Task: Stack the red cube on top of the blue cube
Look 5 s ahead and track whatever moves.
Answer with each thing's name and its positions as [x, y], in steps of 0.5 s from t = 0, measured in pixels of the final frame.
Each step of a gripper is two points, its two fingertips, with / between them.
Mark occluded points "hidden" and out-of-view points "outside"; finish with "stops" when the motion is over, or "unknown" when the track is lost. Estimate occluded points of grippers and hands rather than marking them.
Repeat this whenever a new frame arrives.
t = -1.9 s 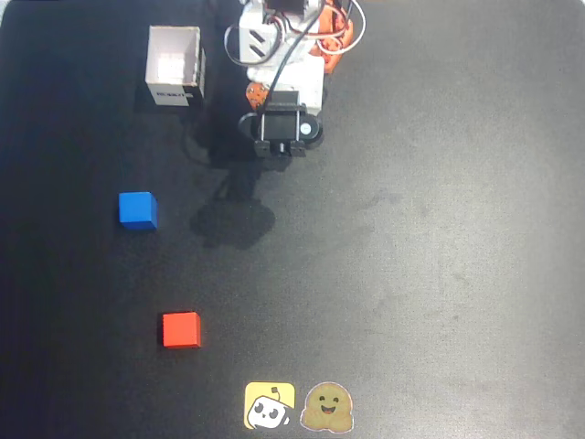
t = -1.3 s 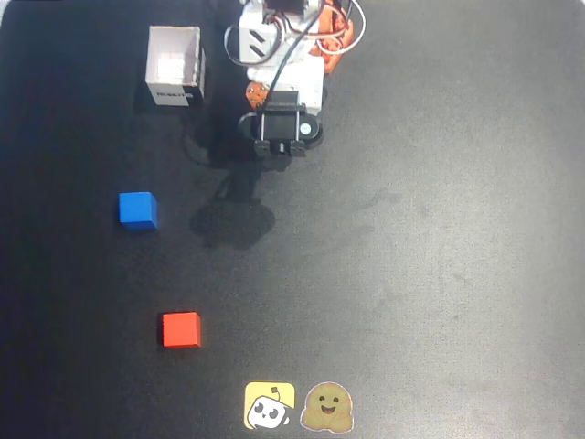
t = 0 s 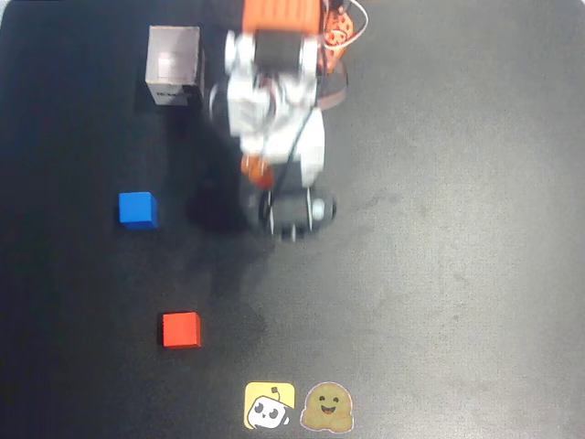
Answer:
red cube: [182, 330] [182, 330] [182, 330] [182, 330] [182, 330] [182, 330] [182, 330] [182, 330] [183, 330] [183, 325] [165, 296]
gripper: [284, 214]/[284, 214] [287, 293]/[287, 293] [227, 316]/[227, 316] [179, 309]/[179, 309] [188, 334]/[188, 334] [193, 354]/[193, 354] [177, 355]/[178, 354] [182, 358]/[191, 327] [194, 362]/[203, 331] [198, 358]/[203, 340] [180, 319]/[187, 301]

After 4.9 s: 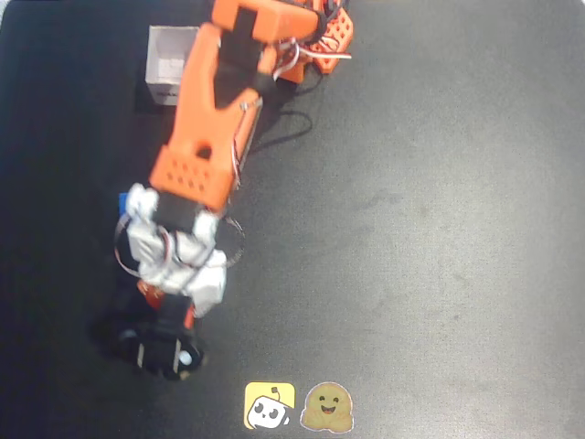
red cube: [175, 311] [139, 253] [138, 229] [137, 214] hidden hidden [126, 195] [123, 193] [120, 192] stops
blue cube: [138, 210] hidden hidden hidden hidden hidden hidden hidden [125, 207] stops
gripper: [187, 335]/[193, 317] [150, 273]/[155, 254] [144, 242]/[146, 224] [139, 227]/[140, 210] [143, 220]/[145, 202] [141, 218]/[143, 201] [138, 214]/[142, 196] [131, 212]/[136, 194] [125, 211]/[130, 194] stops

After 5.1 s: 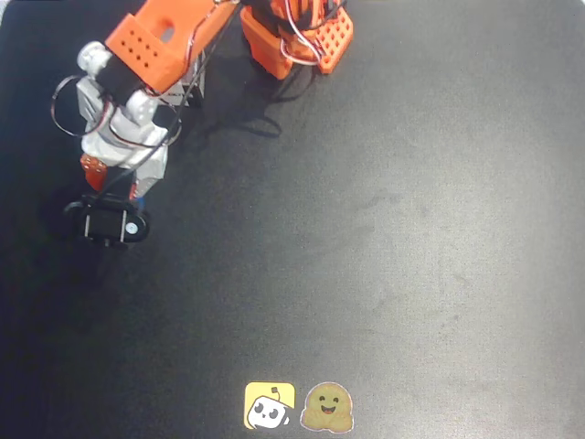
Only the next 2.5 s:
gripper: [122, 211]/[127, 194] [130, 212]/[136, 195] [128, 213]/[137, 188] [122, 200]/[132, 174] [266, 166]/[265, 166] [282, 192]/[282, 192]

